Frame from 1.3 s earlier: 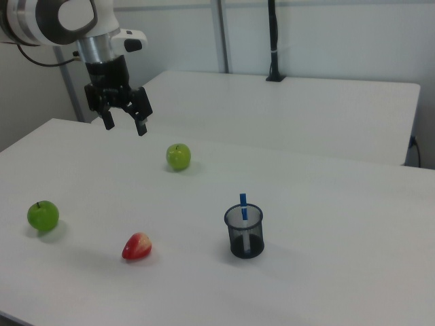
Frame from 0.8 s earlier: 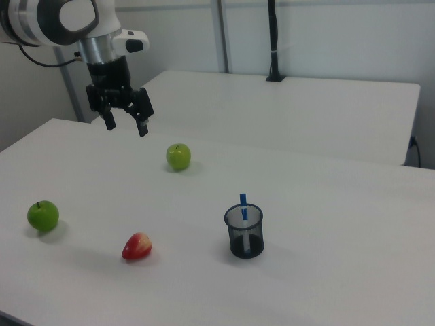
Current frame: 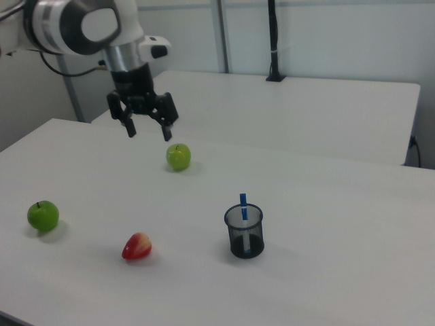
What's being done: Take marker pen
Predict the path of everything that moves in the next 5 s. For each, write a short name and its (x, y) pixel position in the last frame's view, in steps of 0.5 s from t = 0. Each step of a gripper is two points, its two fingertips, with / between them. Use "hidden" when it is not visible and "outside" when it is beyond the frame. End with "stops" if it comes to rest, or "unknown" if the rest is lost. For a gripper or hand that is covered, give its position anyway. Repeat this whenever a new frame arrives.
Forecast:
blue and white marker pen: (245, 223) (245, 223) (245, 223) (245, 223) (245, 223) (244, 223) (244, 222) (242, 199) (239, 177) (206, 180) (173, 183)
black robot gripper: (132, 137)/(168, 140) (168, 155)/(205, 158) (205, 174)/(242, 177) (222, 189)/(252, 192) (234, 201)/(255, 204) (238, 201)/(252, 203) (241, 201)/(249, 202) (239, 178)/(247, 179) (236, 154)/(244, 156) (206, 159)/(213, 161) (175, 163)/(182, 166)

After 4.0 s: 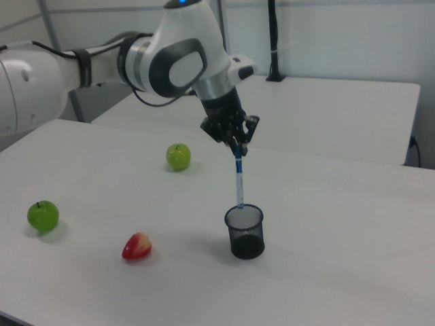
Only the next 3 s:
blue and white marker pen: (239, 177) (206, 180) (173, 183) (146, 189) (143, 209) (143, 213) (143, 213)
black robot gripper: (236, 154)/(244, 156) (205, 159)/(213, 161) (175, 163)/(182, 166) (150, 170)/(157, 173) (145, 182)/(159, 189) (135, 165)/(156, 172) (126, 145)/(153, 151)

